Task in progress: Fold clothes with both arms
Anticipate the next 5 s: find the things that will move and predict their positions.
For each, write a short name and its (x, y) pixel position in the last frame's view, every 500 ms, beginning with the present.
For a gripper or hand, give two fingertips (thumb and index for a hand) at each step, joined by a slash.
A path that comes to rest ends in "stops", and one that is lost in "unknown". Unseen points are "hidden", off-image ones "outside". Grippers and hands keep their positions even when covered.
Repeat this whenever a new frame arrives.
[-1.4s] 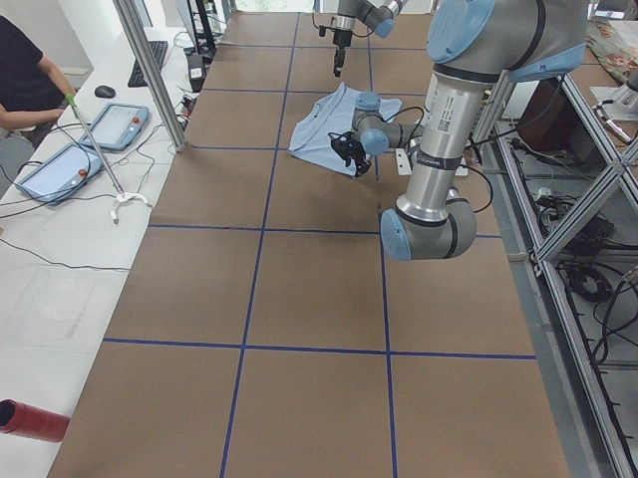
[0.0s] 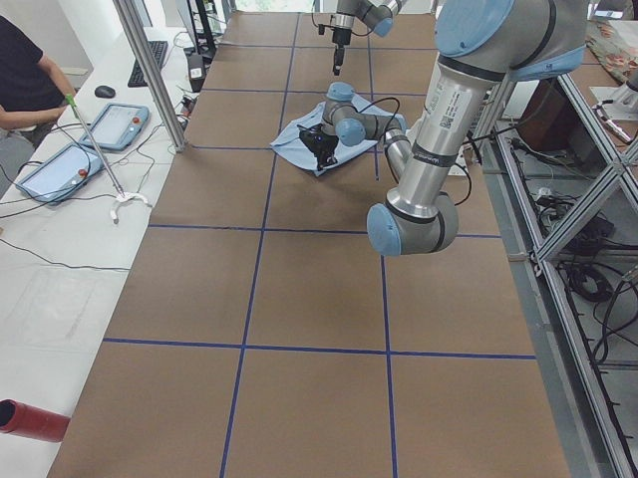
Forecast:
light blue cloth: (332, 137) (316, 142) (300, 147) (294, 149) stops
human hand on the left: (65, 108)/(68, 110) (65, 106)/(69, 108) (66, 105)/(70, 106) (67, 99)/(72, 100) (70, 91)/(76, 93) (63, 87)/(70, 91) stops
robot's left gripper: (317, 171)/(317, 171) (267, 174)/(267, 174) (235, 169)/(235, 168) (227, 162)/(227, 161) (221, 167)/(221, 154) (232, 173)/(233, 154) (258, 168)/(260, 149) (273, 166)/(275, 146) (278, 169)/(280, 149) (281, 169)/(283, 150) (286, 170)/(287, 150)
robot's right gripper: (337, 77)/(336, 74) (335, 76)/(334, 73) (334, 75)/(333, 72) (334, 75)/(333, 72) (333, 76)/(332, 73) (331, 85)/(331, 80) (340, 115)/(337, 104) (350, 133)/(343, 119) stops

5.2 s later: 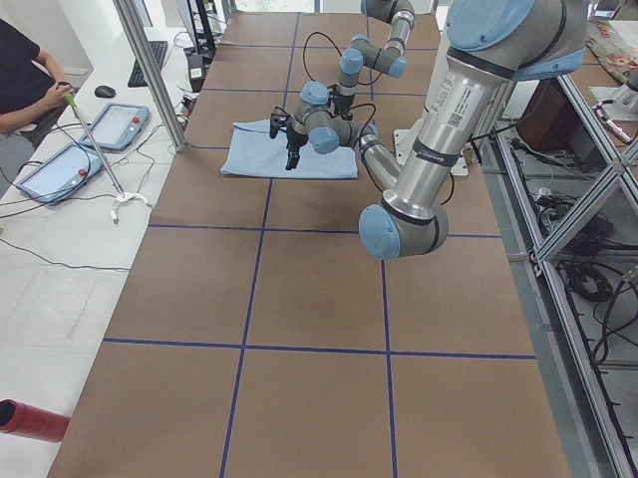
robot's left gripper: (288, 169)/(288, 150) (292, 168)/(293, 149) (292, 169)/(293, 149) (292, 168)/(293, 149) (292, 168)/(293, 149) (287, 167)/(288, 148) (297, 166)/(298, 146) (337, 171)/(328, 152) (360, 175)/(349, 158) (366, 172)/(356, 158) (364, 170)/(358, 162)
robot's right gripper: (345, 131)/(338, 116) (341, 124)/(335, 109) (338, 117)/(332, 102) (335, 113)/(329, 99) (327, 109)/(321, 94) (314, 114)/(308, 100) (312, 117)/(307, 104) (322, 107)/(316, 95) (322, 103)/(317, 92) stops

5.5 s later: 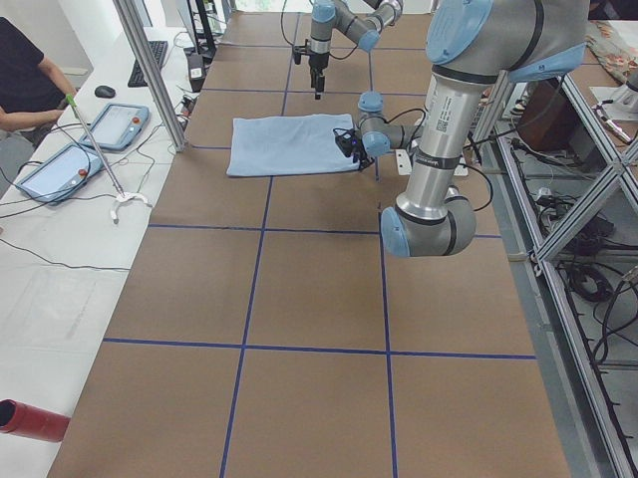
robot's right gripper: (319, 101)/(315, 90) (319, 101)/(315, 90) (319, 101)/(315, 90) (319, 101)/(315, 90) (327, 108)/(328, 97) (343, 120)/(348, 108) (351, 126)/(359, 115) (353, 129)/(360, 118) stops

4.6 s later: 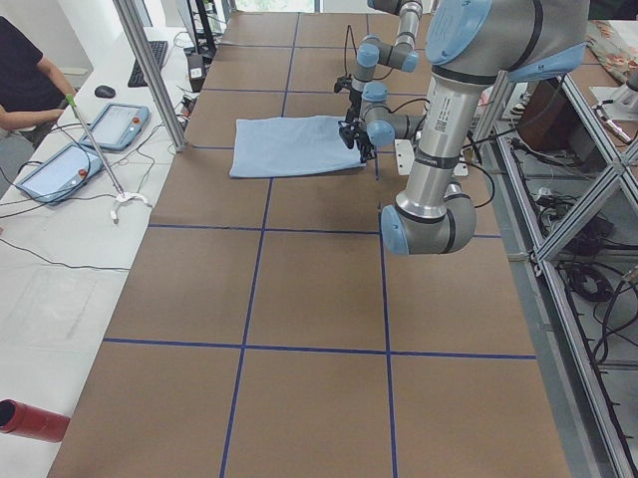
light blue cloth: (295, 146) (295, 146) (295, 146) (295, 146) (296, 146) (296, 146) (304, 147) (315, 148) (324, 148) (322, 150) (315, 152)
robot's left gripper: (363, 162)/(363, 162) (363, 162)/(363, 162) (363, 162)/(363, 162) (363, 162)/(363, 162) (363, 162)/(363, 162) (363, 163)/(363, 162) (364, 162)/(364, 161) (384, 151)/(384, 150) (394, 145)/(394, 144) (371, 145)/(371, 145) (342, 150)/(342, 150)
robot's right gripper: (350, 130)/(357, 119) (349, 132)/(357, 121) (349, 132)/(356, 122) (350, 132)/(356, 123) (350, 130)/(354, 126) (350, 128)/(350, 127) (350, 126)/(350, 125) (365, 118)/(365, 118) (380, 113)/(381, 113) (348, 112)/(348, 112) (324, 118)/(324, 118)

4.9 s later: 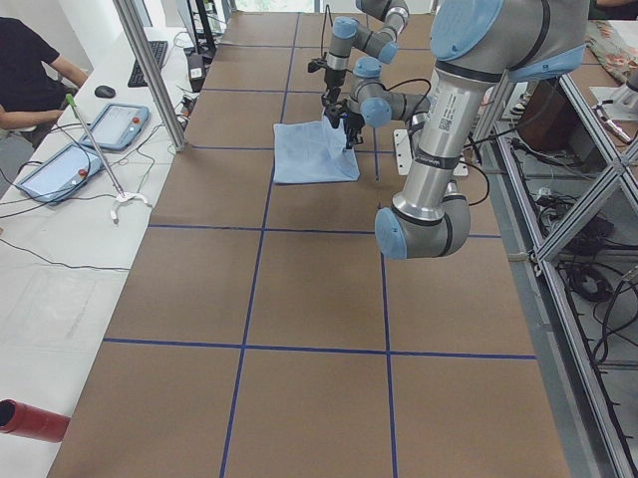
robot's left gripper: (346, 149)/(346, 149) (320, 154)/(320, 154) (281, 166)/(280, 164) (261, 176)/(256, 159) stops
robot's right gripper: (326, 118)/(327, 117) (309, 122)/(309, 121) (283, 134)/(286, 131) (268, 126)/(279, 119) (272, 122)/(281, 113) (290, 129)/(294, 115) (297, 131)/(296, 116) (294, 130)/(292, 114) (287, 125)/(286, 109) (284, 124)/(282, 108) (291, 130)/(288, 115)

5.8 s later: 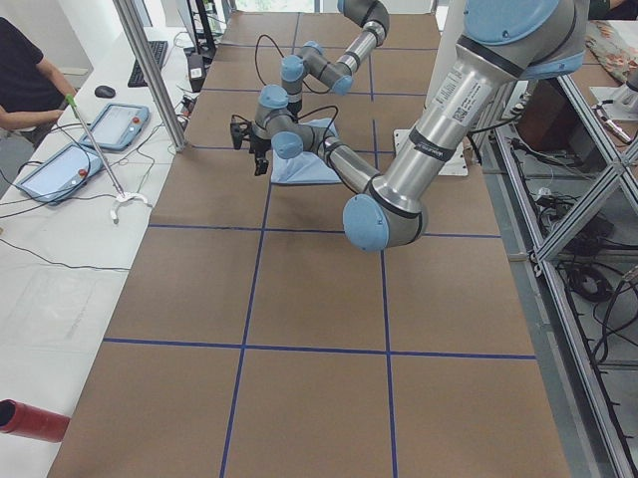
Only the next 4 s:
robot's left gripper: (257, 175)/(253, 155) (258, 175)/(253, 154) (258, 174)/(253, 154) (238, 194)/(239, 172) (207, 257)/(220, 231) (225, 311)/(244, 283) (250, 336)/(265, 305) (262, 350)/(276, 317) (274, 359)/(287, 325)
robot's right gripper: (296, 136)/(293, 120) (288, 130)/(285, 114) (273, 114)/(270, 98) (262, 80)/(260, 67) (272, 33)/(268, 24) (297, 11)/(295, 3) (315, 13)/(314, 6) (320, 18)/(319, 11) (320, 20)/(320, 13)

